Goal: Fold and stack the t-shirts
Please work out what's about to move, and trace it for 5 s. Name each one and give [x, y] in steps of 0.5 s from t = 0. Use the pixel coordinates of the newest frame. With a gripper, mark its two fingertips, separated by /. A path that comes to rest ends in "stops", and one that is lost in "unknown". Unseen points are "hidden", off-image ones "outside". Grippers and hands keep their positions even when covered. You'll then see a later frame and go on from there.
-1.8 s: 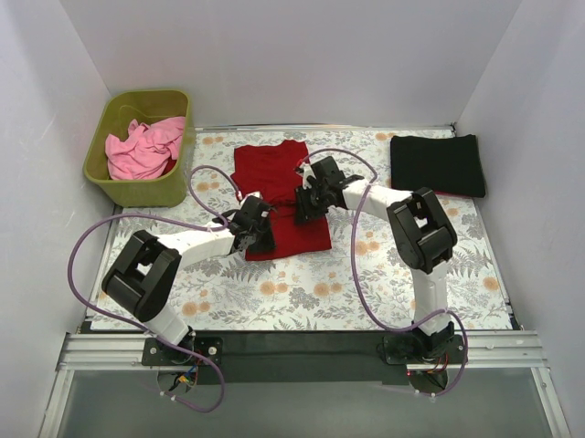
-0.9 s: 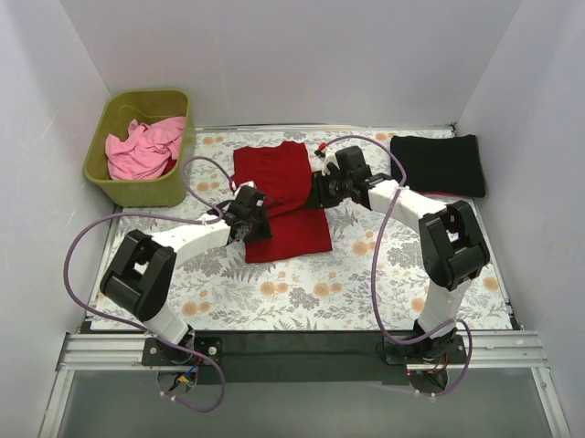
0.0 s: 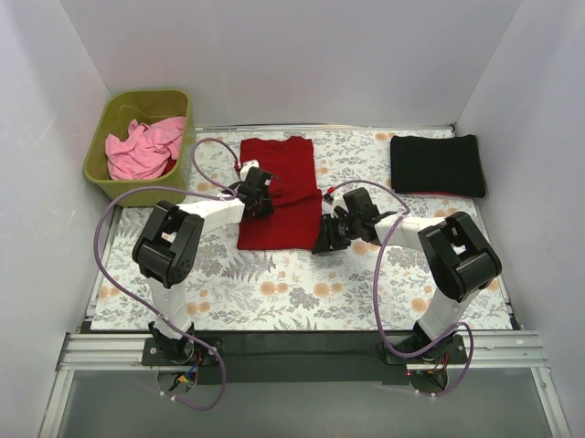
red t-shirt: [279, 193] [277, 193] [277, 193] [277, 197] [277, 206] [277, 208] stops
robot's left gripper: [258, 211]/[268, 209] [261, 185]/[273, 182] [243, 185]/[260, 179] [238, 240]/[248, 235] [240, 270]/[250, 263] [255, 258]/[260, 254] [250, 273]/[253, 270] [251, 272]/[253, 270] [233, 271]/[249, 259] [241, 268]/[259, 259] [246, 269]/[259, 264]
robot's right gripper: [312, 251]/[317, 250] [312, 253]/[318, 252] [307, 236]/[312, 234] [302, 241]/[307, 241] [318, 256]/[323, 255] [272, 250]/[275, 248] [288, 258]/[290, 258] [317, 250]/[319, 250] [327, 243]/[334, 242] [343, 240]/[365, 236] [345, 249]/[366, 244]

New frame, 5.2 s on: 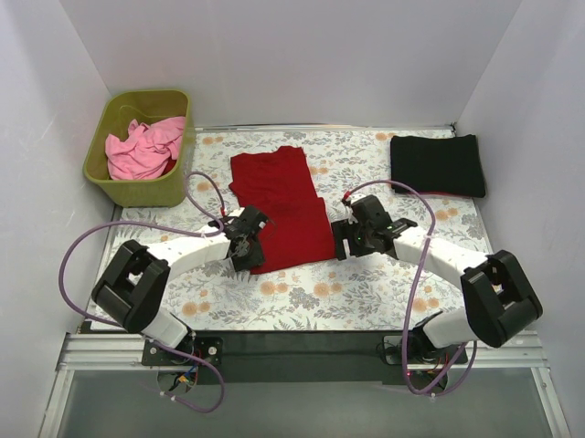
red t-shirt: [282, 210] [282, 210] [282, 210] [282, 210] [281, 210] [283, 216] [290, 231] [297, 247] [298, 245] [295, 242] [294, 242]
robot's left gripper: [249, 268]/[260, 264] [254, 266]/[259, 265] [255, 266]/[259, 265] [255, 267]/[259, 265] [255, 267]/[259, 266] [254, 268]/[258, 267] [267, 310]/[270, 309] [269, 324]/[272, 323] [263, 264]/[266, 263] [250, 243]/[253, 242] [245, 238]/[248, 237]
robot's right gripper: [337, 254]/[359, 248] [326, 256]/[346, 251] [323, 253]/[340, 249] [325, 251]/[339, 248] [324, 253]/[336, 250] [326, 252]/[327, 252] [356, 302]/[356, 302] [362, 299]/[362, 299] [343, 245]/[343, 245] [337, 225]/[337, 224] [328, 219]/[329, 219]

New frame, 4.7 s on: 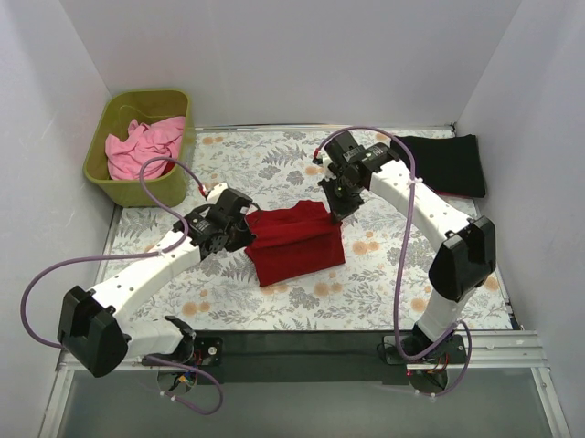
robot's left gripper: [248, 240]/[251, 238] [246, 235]/[248, 234] [245, 233]/[250, 231] [240, 223]/[259, 213] [258, 240]/[273, 235] [252, 225]/[267, 218] [260, 210]/[269, 205] [258, 212]/[265, 206] [265, 218]/[273, 212] [261, 266]/[263, 265] [260, 265]/[262, 263]
robot's right gripper: [334, 222]/[334, 222] [327, 216]/[327, 216] [324, 216]/[330, 214] [323, 211]/[334, 208] [300, 226]/[307, 224] [313, 204]/[319, 205] [302, 193]/[306, 194] [309, 201]/[313, 203] [295, 210]/[298, 210] [284, 261]/[284, 261] [312, 241]/[313, 241]

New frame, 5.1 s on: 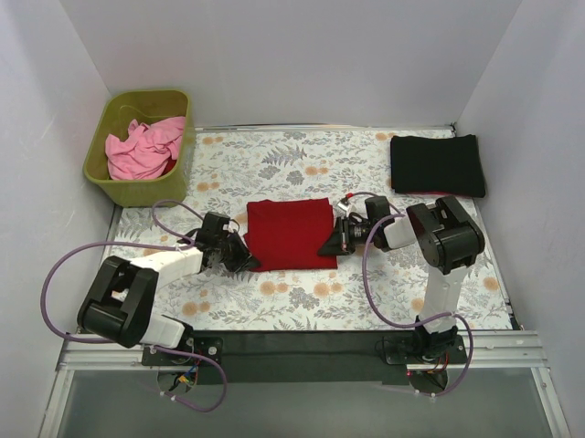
red t-shirt: [291, 235] [290, 235] [290, 235] [290, 235] [290, 235] [291, 235] [292, 235] [316, 216] [350, 187] [393, 166] [406, 160]
robot's left gripper: [258, 264]/[260, 263] [252, 263]/[254, 261] [276, 242]/[298, 239] [320, 255]/[341, 268] [328, 261]/[338, 270] [327, 264]/[329, 265] [329, 258]/[332, 259] [328, 258]/[335, 261] [252, 201]/[283, 197] [219, 232]/[250, 225] [219, 235]/[250, 229]
robot's right gripper: [317, 252]/[317, 253] [321, 243]/[321, 243] [335, 224]/[345, 225] [373, 235]/[399, 242] [374, 244]/[398, 251] [357, 242]/[377, 251] [324, 241]/[339, 250] [318, 245]/[319, 245] [364, 189]/[365, 189] [406, 154]/[408, 154] [430, 146]/[431, 146]

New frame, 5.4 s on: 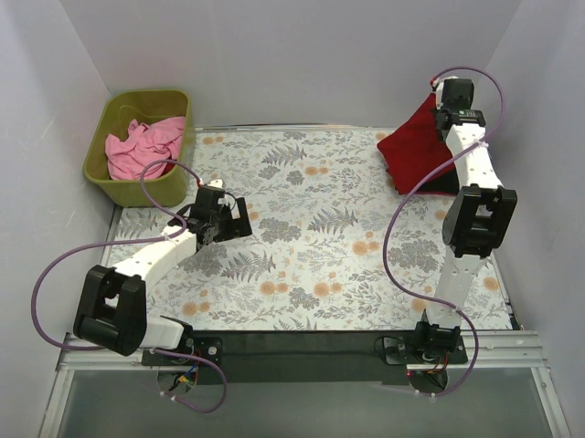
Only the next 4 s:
red t-shirt: [422, 151] [427, 156] [431, 161] stops
robot's left gripper: [220, 236]/[251, 229] [221, 238]/[251, 232] [221, 239]/[252, 233] [221, 239]/[252, 233] [221, 239]/[252, 233] [220, 230]/[251, 223] [168, 188]/[201, 172] [121, 238]/[149, 222] [133, 246]/[159, 229]
robot's right gripper: [453, 136]/[454, 136] [465, 165]/[466, 165] [464, 165]/[481, 167] [435, 117]/[450, 121] [393, 140]/[401, 143] [407, 115]/[426, 119] [457, 131]/[499, 138] [474, 218]/[524, 223] [446, 216]/[492, 217]

